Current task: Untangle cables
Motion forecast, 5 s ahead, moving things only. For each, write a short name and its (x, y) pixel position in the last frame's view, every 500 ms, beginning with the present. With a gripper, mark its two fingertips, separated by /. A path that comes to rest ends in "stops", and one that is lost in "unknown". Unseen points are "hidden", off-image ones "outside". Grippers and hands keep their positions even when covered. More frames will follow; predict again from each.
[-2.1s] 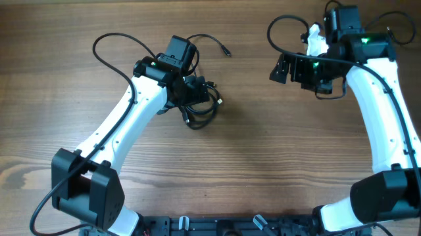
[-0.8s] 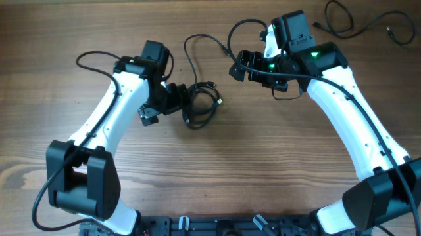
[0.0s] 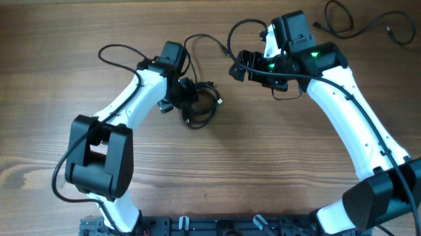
thick black cable: (200, 107) (200, 107) (200, 107) (200, 107) (200, 107) (198, 104) (196, 99) (215, 93) (213, 96) (209, 102) (221, 92)
thin black cable: (204, 83) (204, 83) (204, 83) (204, 83) (204, 83) (203, 81) (203, 80) (214, 73) (210, 75) (208, 79) (217, 74)
robot's left gripper: (175, 107)/(194, 100) (172, 100)/(196, 92) (173, 107)/(201, 99) (173, 103)/(198, 96) (181, 98)/(193, 95) (186, 99)/(187, 99) (192, 86)/(192, 86) (208, 78)/(209, 78) (198, 82)/(198, 82) (195, 91)/(195, 91) (205, 80)/(205, 80)
robot's right gripper: (231, 71)/(260, 79) (231, 71)/(260, 79) (231, 71)/(260, 79) (231, 71)/(260, 79) (231, 71)/(260, 79) (231, 71)/(260, 79) (231, 71)/(260, 79) (231, 71)/(260, 79) (231, 71)/(260, 79) (229, 69)/(256, 88) (232, 85)/(263, 96)

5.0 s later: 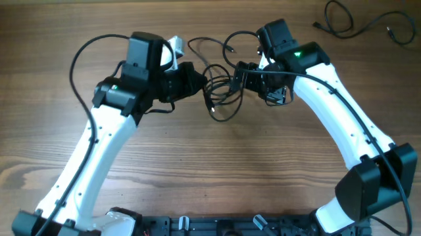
thick black cable: (221, 92) (218, 94) (201, 84) (203, 70) (205, 57) (206, 52) (186, 84) (187, 88) (182, 93) (179, 98) (179, 104)
thin black cable: (217, 74) (216, 83) (224, 84) (218, 81) (213, 78) (214, 87) (215, 95) (208, 102) (212, 111) (217, 116) (224, 114)
robot's left gripper: (205, 80)/(205, 80) (210, 76)/(210, 76) (154, 64)/(154, 63) (114, 99)/(115, 99) (171, 61)/(171, 61) (175, 17)/(175, 17) (140, 38)/(140, 38) (166, 26)/(166, 25) (164, 33)/(164, 33) (164, 35)/(164, 35) (157, 50)/(158, 49)
robot's right gripper: (232, 85)/(263, 96) (231, 93)/(260, 101) (250, 99)/(278, 104) (272, 94)/(281, 97) (227, 87)/(248, 94) (254, 91)/(280, 99) (291, 89)/(316, 101) (213, 95)/(236, 95) (189, 97)/(207, 97) (185, 102)/(197, 101) (217, 102)/(218, 102)

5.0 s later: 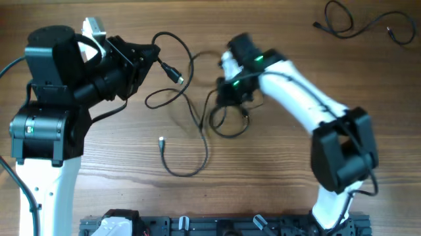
thick black cable: (179, 104) (178, 127) (178, 136) stops
thin black cable: (224, 114) (262, 98) (274, 94) (262, 79) (253, 71) (251, 76) (252, 76) (256, 79) (265, 94) (263, 100) (278, 107)
robot's left gripper: (157, 50)/(158, 49) (184, 62)/(190, 56) (180, 92)/(210, 77) (190, 105)/(224, 102) (203, 106)/(236, 105) (204, 113)/(234, 110) (205, 114)/(237, 106) (217, 107)/(220, 106) (199, 91)/(200, 90) (191, 89)/(191, 89) (182, 92)/(193, 87)
robot's right gripper: (217, 102)/(218, 102) (289, 49)/(290, 49) (282, 63)/(282, 63) (274, 46)/(274, 46) (266, 27)/(267, 27) (267, 33)/(267, 33) (267, 34)/(267, 35) (272, 32)/(272, 32) (346, 71)/(346, 72) (334, 93)/(334, 93) (335, 84)/(335, 84)

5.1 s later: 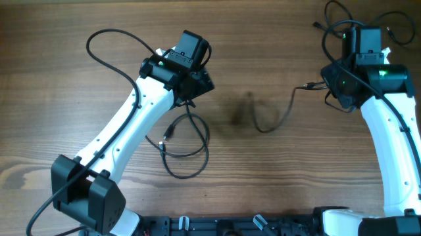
thin black cable: (282, 108) (283, 110) (279, 110) (276, 108) (272, 107) (266, 106) (266, 100) (269, 87) (272, 74) (293, 69) (326, 70)
robot's left gripper: (177, 96)/(203, 84) (176, 98)/(207, 83) (177, 98)/(207, 83) (177, 98)/(207, 83) (177, 98)/(207, 83) (177, 98)/(207, 83) (177, 98)/(207, 83) (178, 98)/(209, 84) (181, 102)/(211, 88) stops
robot's right gripper: (336, 82)/(336, 82) (337, 80)/(337, 80) (329, 81)/(330, 81) (327, 78)/(327, 78) (319, 76)/(320, 76) (308, 71)/(308, 71) (304, 71)/(304, 71) (298, 66)/(298, 67) (285, 61)/(285, 61) (397, 16)/(397, 16) (379, 21)/(379, 21)

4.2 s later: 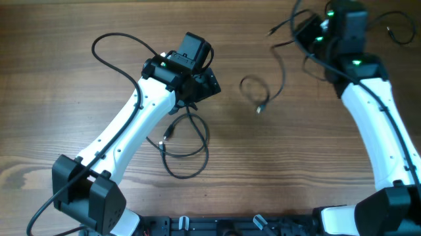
thin black cable: (273, 69) (306, 69) (340, 70) (373, 70) (373, 70) (371, 70) (370, 74) (367, 77) (356, 75) (351, 76) (352, 70)
robot's right gripper: (304, 25)/(304, 25) (376, 14)/(376, 15) (389, 44)/(389, 44) (415, 45)/outside (369, 71)/(382, 96) (361, 80)/(366, 91) (361, 92)/(361, 92) (384, 109)/(384, 109) (373, 59)/(373, 64) (356, 70)/(375, 88) (360, 86)/(361, 86)

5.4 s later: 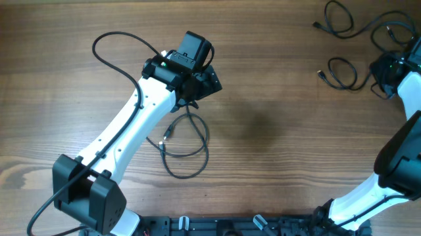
thick black cable: (178, 136) (178, 136) (178, 136) (178, 136) (178, 136) (178, 136) (179, 135) (180, 133) (182, 127) (186, 113) (189, 103)
robot's left gripper: (182, 100)/(212, 85) (182, 100)/(212, 86) (158, 115)/(185, 94) (136, 125)/(165, 106) (129, 140)/(154, 120) (130, 135)/(151, 119) (140, 131)/(152, 123) (147, 127)/(147, 127) (149, 123)/(149, 123) (152, 99)/(152, 99) (167, 81)/(167, 81)
robot's right gripper: (377, 67)/(382, 77) (310, 75)/(327, 95) (230, 105)/(256, 113) (226, 112)/(256, 119) (222, 116)/(251, 125) stops

